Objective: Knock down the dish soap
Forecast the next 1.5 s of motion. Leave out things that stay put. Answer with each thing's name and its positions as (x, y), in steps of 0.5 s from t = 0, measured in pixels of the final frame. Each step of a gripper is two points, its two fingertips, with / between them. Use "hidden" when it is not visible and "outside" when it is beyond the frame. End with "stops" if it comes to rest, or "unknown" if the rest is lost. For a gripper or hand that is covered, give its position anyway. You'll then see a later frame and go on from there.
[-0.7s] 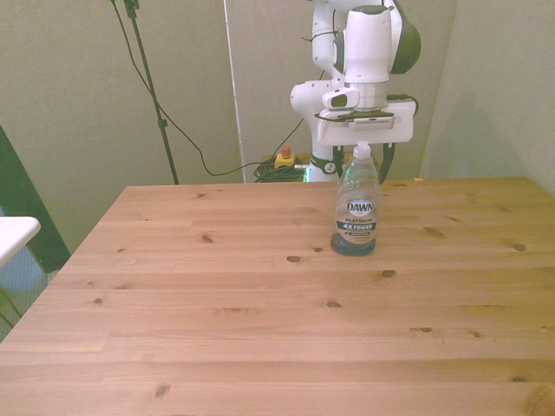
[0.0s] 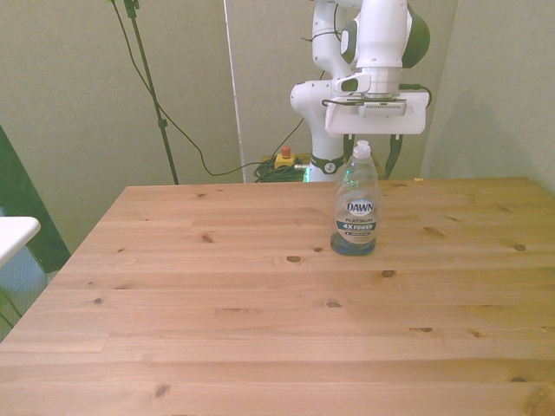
clear Dawn dish soap bottle: (356, 205) (356, 205) (357, 208) (358, 217)
robot gripper: (349, 179)/(386, 179) (350, 170)/(373, 171) (348, 175)/(364, 176) (351, 184)/(364, 185)

